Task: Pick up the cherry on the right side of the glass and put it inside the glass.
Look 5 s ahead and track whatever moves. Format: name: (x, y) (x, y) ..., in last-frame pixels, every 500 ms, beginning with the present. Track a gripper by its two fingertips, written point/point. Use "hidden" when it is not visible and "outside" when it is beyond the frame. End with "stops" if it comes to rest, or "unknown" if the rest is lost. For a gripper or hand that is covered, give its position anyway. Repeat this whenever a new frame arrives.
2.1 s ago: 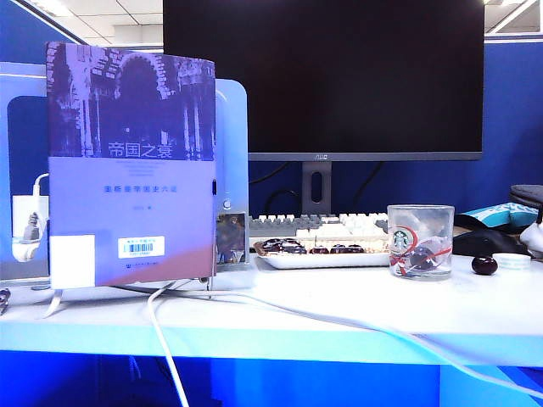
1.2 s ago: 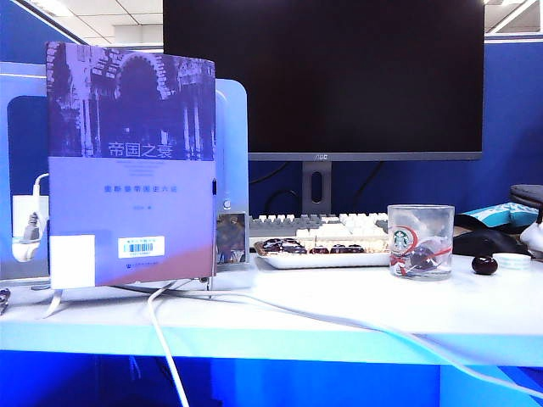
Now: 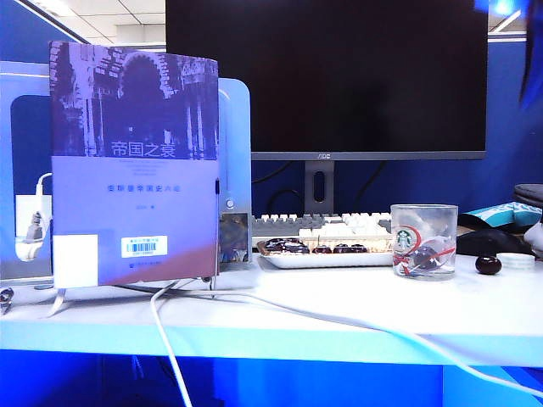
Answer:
robot's right gripper: (512, 114)/(515, 115) (484, 167)/(487, 168) (467, 222)/(502, 230) (477, 244)/(512, 250) (475, 250)/(509, 256) (472, 261)/(506, 266) (472, 262)/(506, 267) (480, 264)/(514, 268) (476, 265)/(510, 269) (484, 261)/(518, 265) (475, 259)/(509, 265)

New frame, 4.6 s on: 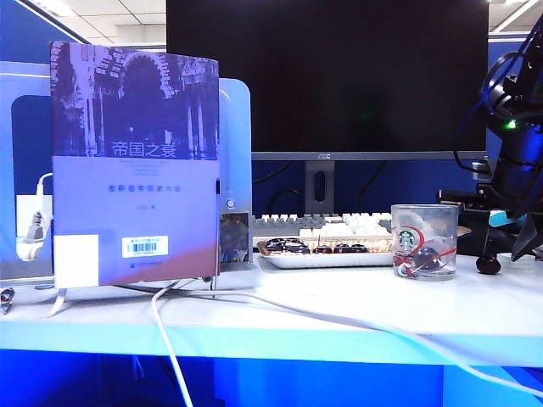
dark red cherry: (489, 265) (489, 265) (489, 265) (489, 265) (489, 265) (487, 265) (483, 264) (473, 264) (468, 264) (460, 265) (458, 265)
clear Starbucks glass: (425, 242) (425, 242) (425, 242) (425, 242) (424, 242) (417, 242) (404, 242) stops
dark red cherry: (427, 259) (427, 259) (427, 259) (427, 259) (425, 259) (418, 258) (405, 258) stops
robot's right gripper: (480, 261)/(514, 266) (473, 244)/(506, 251) (516, 235)/(522, 236) (537, 250)/(540, 250) (532, 262)/(536, 262) (511, 262)/(514, 262) (474, 257)/(504, 259) (468, 257)/(495, 261) (461, 253)/(496, 259) (446, 249)/(479, 259) (442, 254)/(476, 267)

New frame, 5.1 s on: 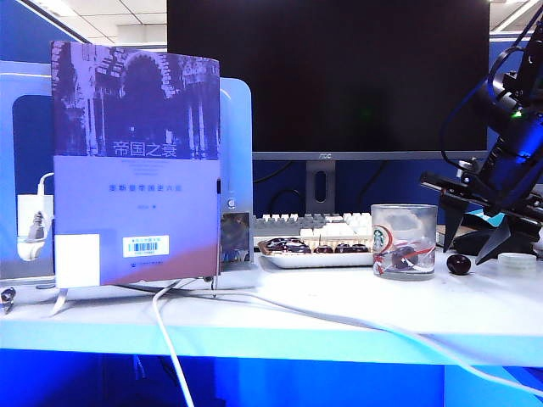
dark red cherry: (458, 265) (458, 265) (459, 264) (461, 263) (456, 237) (446, 195) (429, 169) (409, 161) (403, 197) (413, 243) (416, 247)
robot's right gripper: (443, 255)/(476, 269) (443, 266)/(476, 279) (444, 268)/(469, 278) (445, 269)/(469, 279) (441, 240)/(464, 250) (434, 200)/(456, 210) (406, 151)/(424, 165) (394, 158)/(411, 173) (384, 180)/(406, 197) (388, 156)/(394, 160) outside

